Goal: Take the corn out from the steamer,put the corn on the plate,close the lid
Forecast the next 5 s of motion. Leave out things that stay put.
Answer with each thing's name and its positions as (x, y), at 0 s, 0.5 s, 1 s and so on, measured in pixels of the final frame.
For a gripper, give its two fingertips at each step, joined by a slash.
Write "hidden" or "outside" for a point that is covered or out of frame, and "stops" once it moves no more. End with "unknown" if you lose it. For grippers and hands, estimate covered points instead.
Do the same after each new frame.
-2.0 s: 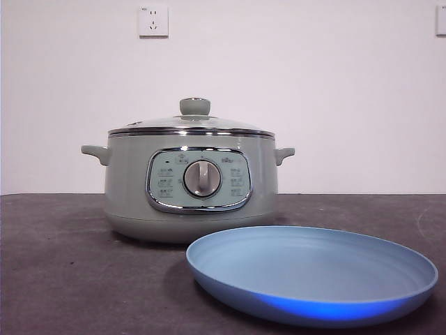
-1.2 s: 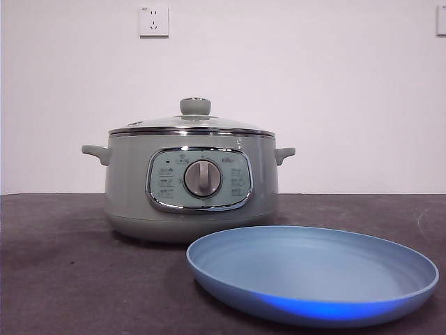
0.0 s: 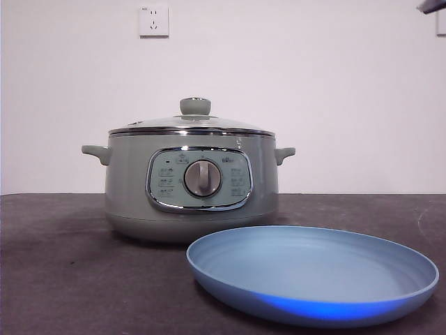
glass lid with knob: (192, 123) (192, 123) (192, 123) (192, 123) (192, 123) (192, 123) (192, 123) (191, 121) (187, 107) (165, 58) (132, 10)
left gripper: outside (39, 2)/(67, 0) (110, 19)/(145, 0) (158, 63)/(197, 46) (177, 97)/(215, 88) (185, 112)/(220, 105) (194, 116)/(218, 112) (197, 114)/(215, 110) (192, 97)/(210, 93) (173, 44)/(192, 41) (150, 1)/(169, 0)
right gripper: (380, 0)/(419, 10) (380, 0)/(419, 10) (380, 0)/(419, 10) (380, 0)/(419, 10) (380, 0)/(419, 10) (380, 0)/(419, 10) (382, 0)/(422, 11) (385, 0)/(424, 12) (386, 0)/(426, 13) (380, 0)/(422, 10) (348, 0)/(394, 12)

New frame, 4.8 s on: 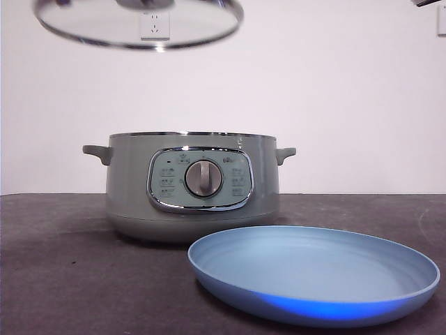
glass lid with knob: (139, 15) (118, 1) hidden hidden hidden hidden hidden hidden hidden hidden hidden
yellow corn cob: hidden hidden hidden hidden hidden hidden (234, 46) hidden (328, 150) (337, 223) (335, 257)
right gripper: (369, 0)/(414, 3) (310, 0)/(360, 28) (239, 22)/(286, 59) (184, 66)/(231, 92) (172, 147)/(215, 158) (176, 179)/(206, 183) (193, 102)/(218, 100) outside (271, 158)/(301, 148) (278, 220)/(307, 210) (277, 247)/(308, 237)

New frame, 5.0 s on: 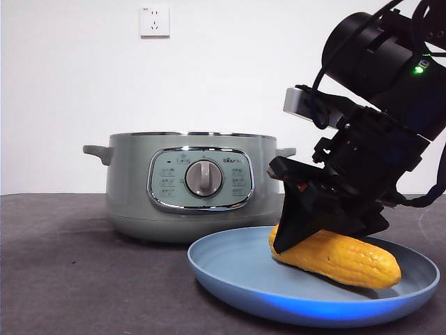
glass lid with knob: hidden (120, 1) (157, 46) (185, 94) (191, 112) (192, 118) (192, 123) stops
left gripper: outside outside (174, 40)/(196, 36) (189, 81)/(209, 76) (196, 100)/(214, 96) (197, 108)/(216, 106) (198, 115)/(217, 113) (198, 115)/(216, 113) (185, 104)/(215, 98) (148, 44)/(185, 39) outside
right gripper: (277, 252)/(307, 241) (284, 116)/(342, 136) (385, 18)/(420, 49) outside outside outside outside outside (406, 1)/(445, 24) (406, 1)/(445, 24) (409, 8)/(445, 32)

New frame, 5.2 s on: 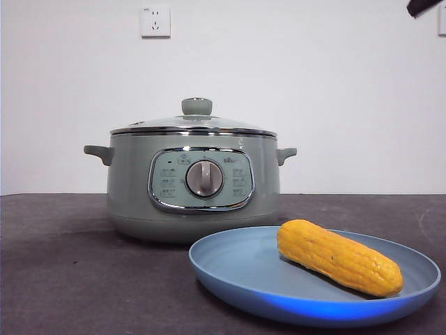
right gripper: (411, 14)/(445, 38) (436, 35)/(445, 59) outside outside outside outside outside outside outside outside outside

